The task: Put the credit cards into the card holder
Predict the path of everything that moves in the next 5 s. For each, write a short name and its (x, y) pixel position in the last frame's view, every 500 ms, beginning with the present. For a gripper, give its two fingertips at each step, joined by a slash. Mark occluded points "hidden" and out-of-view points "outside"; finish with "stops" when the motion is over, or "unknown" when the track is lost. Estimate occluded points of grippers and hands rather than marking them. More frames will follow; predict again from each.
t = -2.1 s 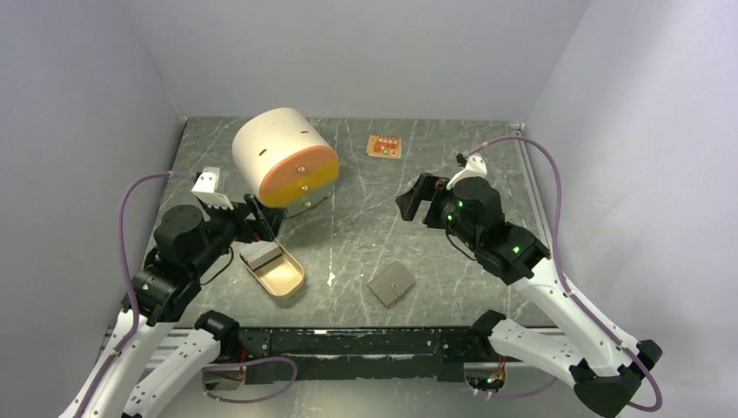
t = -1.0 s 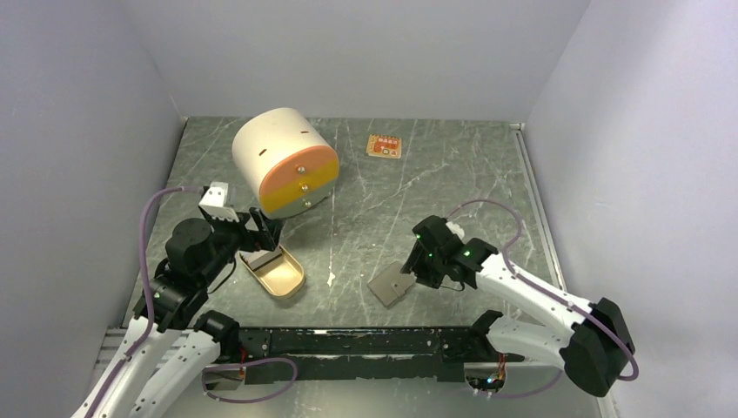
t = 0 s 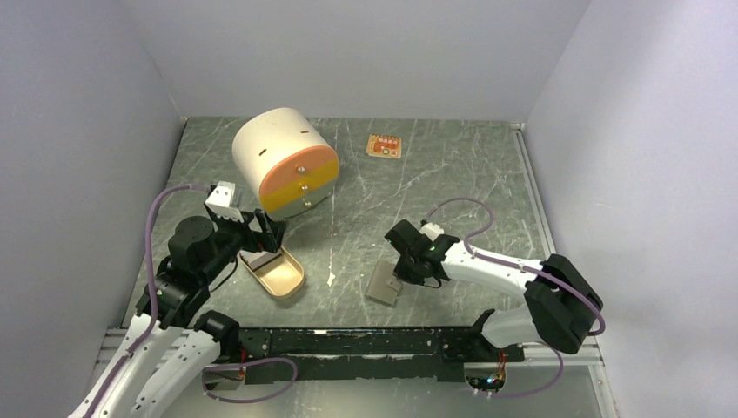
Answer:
grey card holder wallet: (385, 283) (385, 284) (385, 285) (381, 280) (372, 266) (355, 253) (340, 244) (336, 245) (354, 267) (370, 291) (359, 293)
robot's left gripper: (256, 214)/(286, 219) (263, 217)/(291, 222) (259, 217)/(289, 223) (258, 217)/(288, 223) (270, 220)/(294, 225) (312, 230)/(327, 235) (321, 233)/(332, 236) (325, 235)/(325, 235) (318, 237)/(325, 240) (306, 238)/(319, 239) (298, 238)/(312, 238)
robot's right gripper: (399, 276)/(399, 276) (390, 255)/(396, 256) (387, 279)/(397, 282) (388, 282)/(391, 282) (382, 266)/(382, 266) (360, 242)/(360, 242) (348, 245)/(348, 245) (350, 242)/(350, 242) (368, 241)/(368, 241) (353, 278)/(353, 278) (382, 280)/(382, 280)

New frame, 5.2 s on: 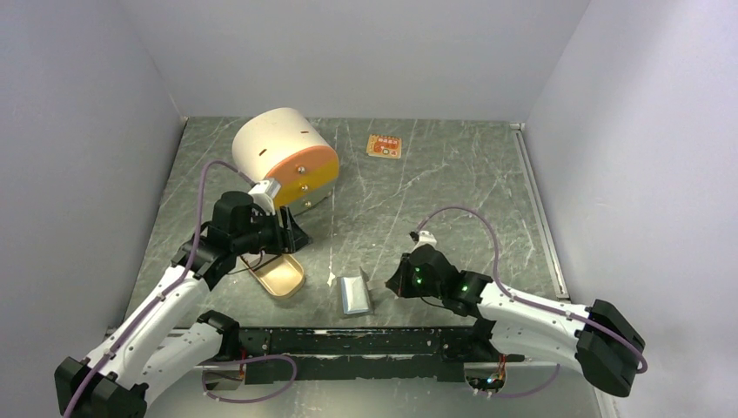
tan oval tray: (273, 269) (273, 269) (273, 269) (274, 268) (275, 266) (277, 265) (286, 262) (298, 259) (322, 253) (339, 242) (349, 234)
grey credit card with black stripe: (263, 256) (263, 256) (263, 256) (264, 255) (266, 254) (269, 252) (278, 249) (290, 245) (317, 239) (339, 227) (350, 219)
robot's left gripper: (297, 238)/(311, 238) (263, 236)/(283, 227) (258, 242)/(276, 230) (252, 250)/(265, 237) (253, 279)/(261, 267) (260, 280)/(265, 274) (268, 276)/(268, 276) (283, 272)/(283, 272) (304, 261)/(304, 261) (322, 245)/(322, 245) (332, 232)/(332, 232)
robot's right gripper: (388, 283)/(388, 283) (399, 284)/(399, 284) (405, 287)/(409, 287) (396, 270)/(404, 271) (393, 266)/(401, 267) (391, 265)/(399, 266) (390, 267)/(399, 268) (390, 269)/(399, 270) (390, 272)/(398, 273) (386, 272)/(394, 273) (384, 273)/(392, 274)

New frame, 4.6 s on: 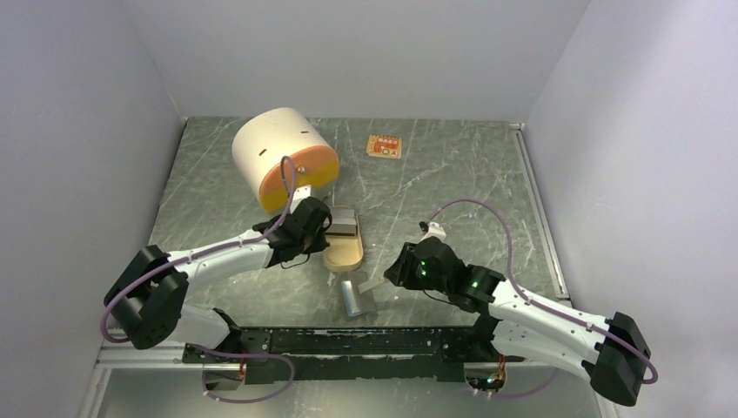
grey card holder wallet: (357, 296) (357, 296) (357, 296) (358, 296) (360, 295) (369, 294) (372, 297) (376, 301) (369, 300) stops
tan oval tray: (343, 240) (351, 233) (355, 228) stops
grey credit card with black stripe: (343, 224) (352, 218) (357, 214) stops
robot's left gripper: (325, 241)/(325, 241) (334, 230)/(334, 230) (339, 223)/(346, 222) (346, 237)/(348, 237) (352, 285)/(352, 285) (381, 272)/(381, 272) (386, 282)/(386, 282) (383, 289)/(385, 289) (354, 289)/(367, 290) stops
robot's right gripper: (386, 272)/(394, 274) (384, 272)/(392, 274) (384, 273)/(392, 275) (383, 273)/(391, 275) (384, 275)/(393, 276) (373, 275)/(387, 275) (382, 281)/(395, 284) (397, 297)/(398, 297) (386, 290)/(386, 291) stops

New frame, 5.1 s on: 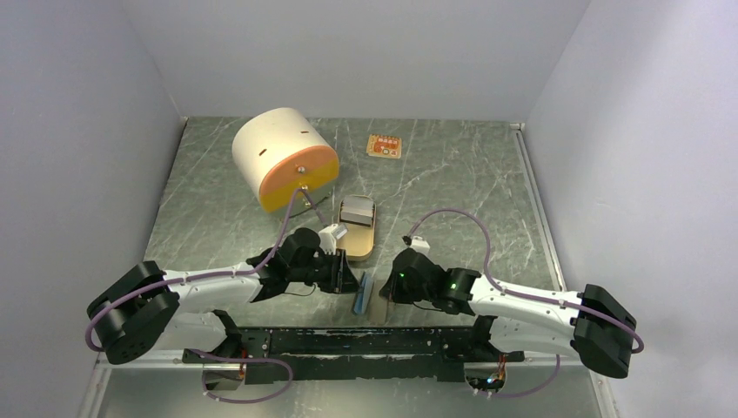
grey card holder wallet: (363, 298) (366, 298) (366, 297) (356, 282) (352, 286) (352, 293) stops
robot's left gripper: (359, 288)/(362, 289) (357, 291)/(362, 292) (360, 294)/(361, 294) (350, 281)/(351, 281) (341, 284)/(342, 284) (342, 288)/(344, 288) (341, 289)/(343, 288) (339, 290)/(345, 289) (336, 287)/(343, 286) stops
robot's right gripper: (382, 292)/(382, 292) (382, 292)/(383, 292) (385, 295)/(386, 295) (363, 267)/(373, 268) (348, 280)/(357, 280) (360, 289)/(366, 290) (363, 290)/(368, 290) (358, 287)/(364, 287) (347, 284)/(352, 284) stops

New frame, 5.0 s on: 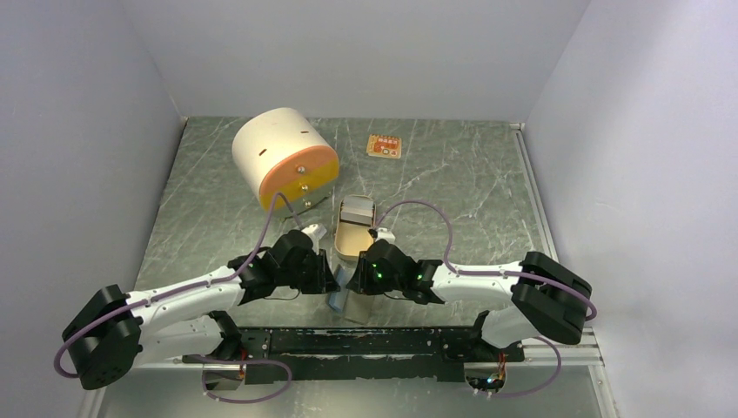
robot's left gripper: (337, 287)/(339, 287) (337, 288)/(338, 288) (338, 286)/(338, 286) (336, 287)/(337, 287) (334, 287)/(334, 287) (328, 285)/(328, 285) (327, 282)/(327, 281) (328, 274)/(328, 274) (321, 283)/(323, 282) stops
robot's right gripper: (348, 285)/(353, 285) (349, 285)/(354, 285) (344, 279)/(358, 279) (339, 279)/(356, 280) (347, 279)/(365, 280) (362, 283)/(380, 284) (353, 266)/(361, 266) (335, 275)/(338, 275) (352, 284)/(355, 284) (353, 281)/(359, 280) (347, 227)/(362, 219)

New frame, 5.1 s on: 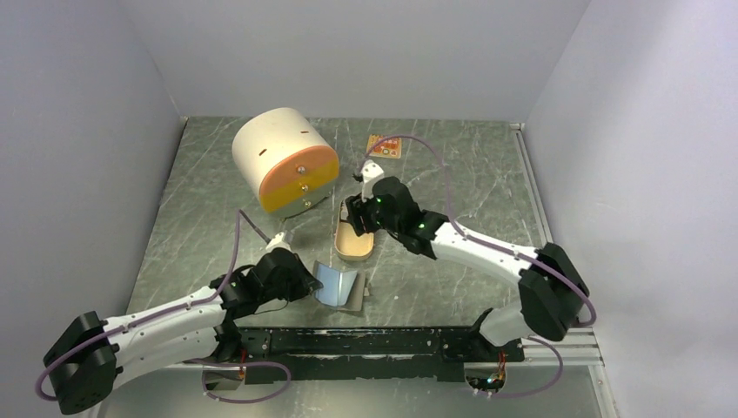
grey credit card with black stripe: (357, 214) hidden hidden hidden hidden hidden hidden hidden hidden (360, 281) (361, 286)
robot's right gripper: (348, 219)/(364, 208) (351, 221)/(363, 202) (355, 214)/(365, 195) (356, 212)/(364, 196) (357, 209)/(364, 196) (359, 208)/(361, 203) (359, 210)/(359, 210) (354, 207)/(354, 207) (354, 267)/(354, 267) (365, 280)/(365, 280) (369, 285)/(369, 285)

